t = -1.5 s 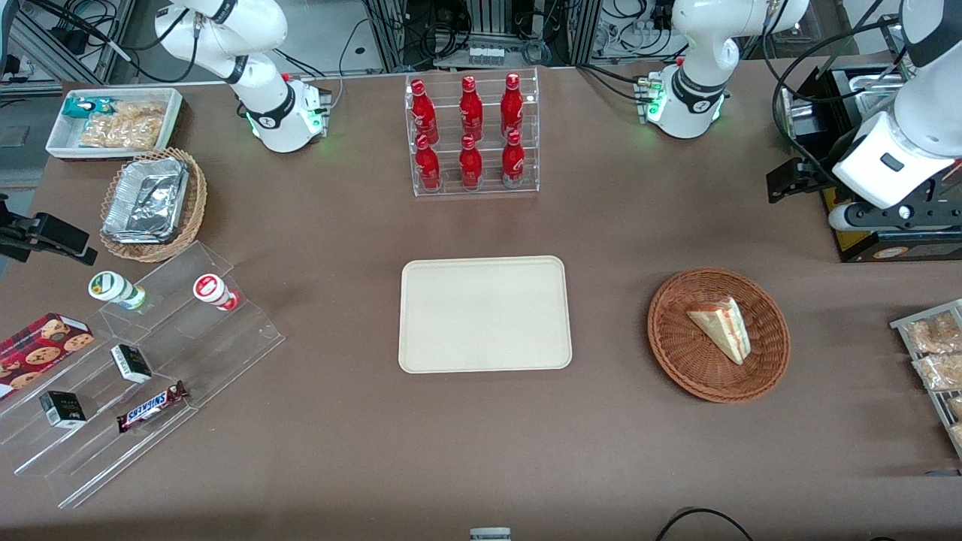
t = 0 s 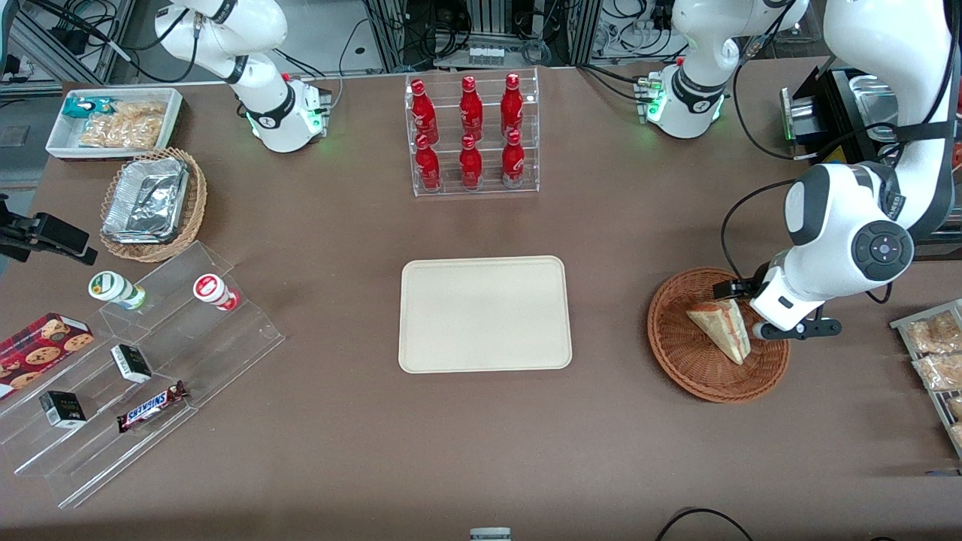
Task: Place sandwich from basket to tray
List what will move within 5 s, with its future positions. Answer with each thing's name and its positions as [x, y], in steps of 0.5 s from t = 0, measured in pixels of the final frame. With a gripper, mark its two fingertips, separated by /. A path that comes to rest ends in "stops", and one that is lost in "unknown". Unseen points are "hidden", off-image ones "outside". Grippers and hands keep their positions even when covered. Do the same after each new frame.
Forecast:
triangular sandwich: [721, 328] [721, 328] [721, 328] [722, 328] [712, 330] [629, 327] [523, 318] [491, 312] stops
gripper: [721, 295]/[767, 291] [718, 317]/[753, 296] [714, 328]/[739, 298] [712, 326]/[728, 306] [718, 317]/[724, 312] [627, 302]/[634, 301] [523, 297]/[530, 296] [490, 295]/[496, 294] [476, 293]/[495, 289] [482, 303]/[525, 293] [570, 314]/[615, 300]

